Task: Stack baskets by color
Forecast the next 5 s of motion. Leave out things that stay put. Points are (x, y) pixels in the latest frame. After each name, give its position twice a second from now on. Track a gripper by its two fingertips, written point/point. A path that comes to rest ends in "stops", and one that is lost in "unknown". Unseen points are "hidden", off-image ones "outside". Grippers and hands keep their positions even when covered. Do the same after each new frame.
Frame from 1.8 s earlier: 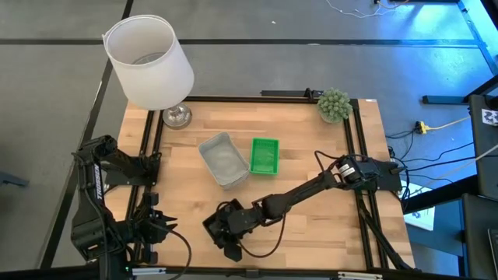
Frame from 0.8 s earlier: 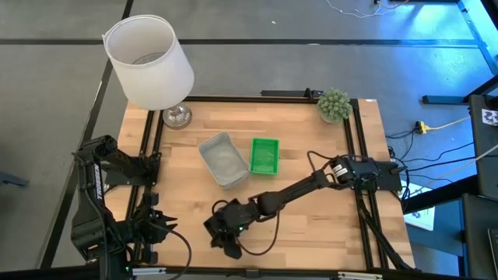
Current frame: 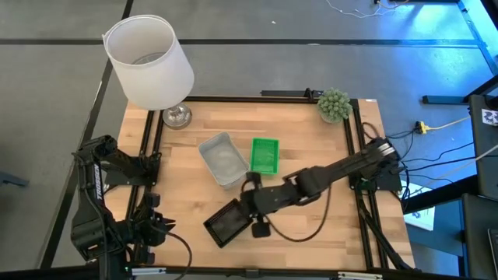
robot's left gripper: (176, 222)/(175, 225) (175, 219)/(175, 219) (169, 190)/(169, 190) (161, 192)/(161, 192) (151, 213)/(151, 213) (177, 219)/(177, 219) (199, 202)/(199, 202) (199, 190)/(199, 190) (187, 180)/(187, 180) (180, 175)/(180, 175) (179, 175)/(179, 175)
robot's right gripper: (235, 213)/(235, 209) (259, 190)/(259, 186) (287, 168)/(287, 168) (310, 181)/(310, 181) (315, 183)/(315, 183) (315, 184)/(315, 184) (317, 189)/(317, 189) (318, 189)/(318, 189) (321, 186)/(321, 186) (323, 183)/(323, 183) (328, 178)/(328, 178)

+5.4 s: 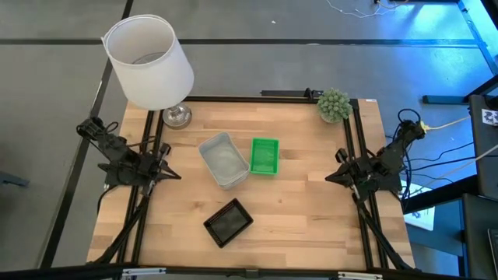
robot's left gripper: (180, 177)/(180, 177) (188, 186)/(188, 186) (190, 180)/(190, 180) stops
robot's right gripper: (326, 179)/(326, 179) (323, 188)/(323, 188) (324, 192)/(324, 192) (337, 213)/(337, 213) (335, 215)/(335, 215) stops

